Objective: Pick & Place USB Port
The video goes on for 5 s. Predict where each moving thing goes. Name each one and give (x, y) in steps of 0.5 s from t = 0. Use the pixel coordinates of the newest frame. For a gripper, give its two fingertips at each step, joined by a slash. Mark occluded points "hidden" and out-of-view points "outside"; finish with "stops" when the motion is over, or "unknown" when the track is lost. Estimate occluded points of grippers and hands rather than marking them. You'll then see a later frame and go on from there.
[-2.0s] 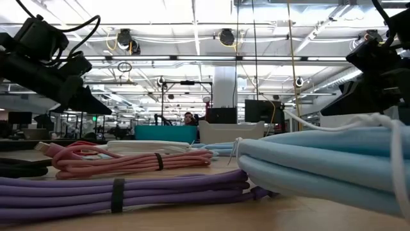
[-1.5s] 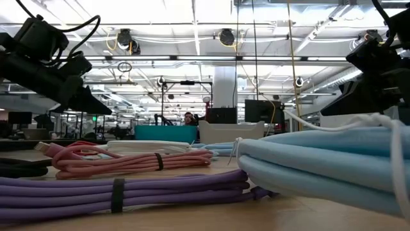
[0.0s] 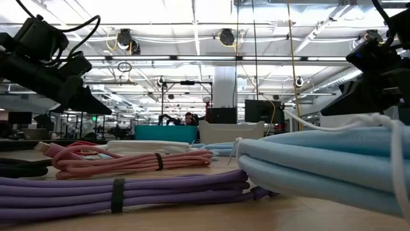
robot's left gripper: (112, 113)/(112, 113) (112, 113)/(112, 113) (112, 113)/(112, 113) (120, 91)/(121, 91) (123, 62)/(122, 61) (108, 3)/(107, 1) outside (114, 5)/(112, 3) (116, 16)/(114, 13) (118, 17)/(116, 15) (119, 21)/(118, 19)
robot's right gripper: (329, 122)/(329, 122) (329, 122)/(329, 122) (329, 122)/(329, 122) (329, 122)/(329, 122) (329, 122)/(329, 122) (329, 122)/(329, 122) (325, 114)/(325, 114) (321, 12)/(321, 12) (322, 9)/(322, 9) (318, 8)/(318, 8) (272, 12)/(276, 15)

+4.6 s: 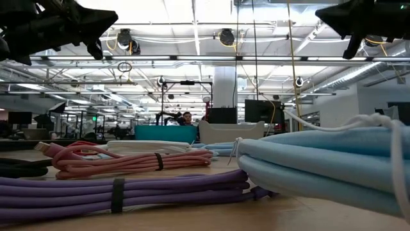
robot's left gripper: (118, 17)/(117, 15) (120, 23)/(118, 20) (125, 48)/(125, 47) (112, 77)/(113, 78) outside (101, 0)/(100, 0) (74, 31)/(73, 31) (95, 28)/(93, 27) (127, 65)/(126, 65) (115, 76)/(115, 77) (113, 55)/(112, 56)
robot's right gripper: (313, 5)/(313, 5) (263, 22)/(268, 25) (242, 59)/(251, 63) (243, 96)/(253, 97) (244, 96)/(253, 96) (253, 108)/(260, 106) (250, 105)/(258, 104) (244, 94)/(249, 94) (255, 93)/(257, 92) (274, 117)/(281, 114) (258, 112)/(265, 113)

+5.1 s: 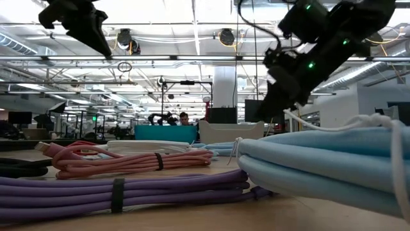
light blue coiled cable: (227, 149) (227, 149) (228, 147) (228, 109) (230, 95) (232, 100) (226, 107) (226, 112) (229, 115) (235, 122) (239, 128)
robot's left gripper: (109, 55)/(108, 55) (99, 69)/(98, 69) (100, 67)/(99, 68) (99, 67)/(99, 68) (100, 67)/(99, 68) (101, 74)/(100, 75) stops
robot's right gripper: (253, 118)/(261, 120) (250, 150)/(260, 150) (255, 151)/(256, 150) (243, 80)/(245, 79) (250, 78)/(251, 77) (248, 78)/(249, 77) (240, 95)/(241, 94) (244, 92)/(245, 92) (247, 99)/(248, 98) (245, 102)/(249, 100) (240, 100)/(252, 94)

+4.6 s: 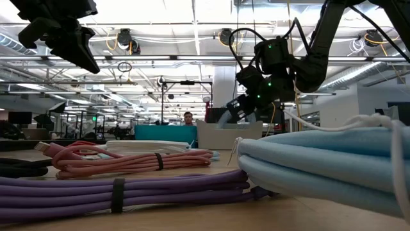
robot's right gripper: (243, 103)/(251, 99) (242, 97)/(254, 91) (253, 66)/(254, 66) (258, 86)/(258, 86) (257, 115)/(257, 115) (241, 101)/(245, 96) (246, 102)/(252, 96) (248, 110)/(256, 108) (246, 106)/(255, 104) (247, 124)/(254, 122) (244, 119)/(246, 118)

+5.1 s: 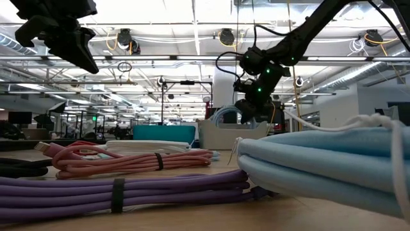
light blue coiled cable: (233, 123) (229, 122) (231, 127) (232, 131) stops
robot's left gripper: (98, 72)/(97, 73) (98, 72)/(97, 73) (98, 72)/(97, 73) (98, 72)/(97, 73) (98, 72)/(97, 73) (103, 63)/(102, 63) (111, 73)/(109, 73) (135, 85)/(133, 85) (128, 84)/(127, 84) (127, 85)/(126, 85) (125, 87)/(123, 87)
robot's right gripper: (243, 118)/(245, 117) (240, 120)/(242, 120) (238, 119)/(242, 118) (228, 103)/(235, 101) (203, 60)/(209, 62) (225, 54)/(231, 57) (288, 115)/(286, 124) (367, 34)/(343, 77) outside outside outside

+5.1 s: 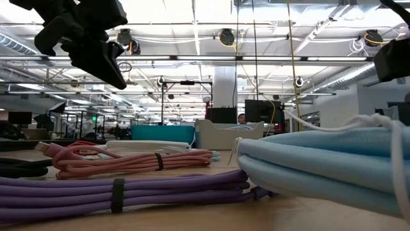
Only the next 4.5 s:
green bundled cable: hidden hidden hidden hidden (198, 24) (186, 26) (176, 40) (167, 64) (163, 90) (163, 105)
robot's left gripper: (125, 87)/(123, 87) (135, 78)/(134, 78) (156, 38)/(156, 37) (170, 34)/(165, 27) (188, 24)/(184, 15) (195, 19)/(190, 8) (190, 43)/(190, 43) (175, 64)/(176, 65) (176, 99)/(176, 100) (171, 111)/(171, 111)
robot's right gripper: outside (375, 149)/(375, 149) (253, 59)/(253, 59) (207, 20)/(207, 20) (204, 21)/(204, 21) (182, 27)/(182, 27) (185, 18)/(190, 20) outside/(208, 3) outside/(209, 3) outside/(209, 1)

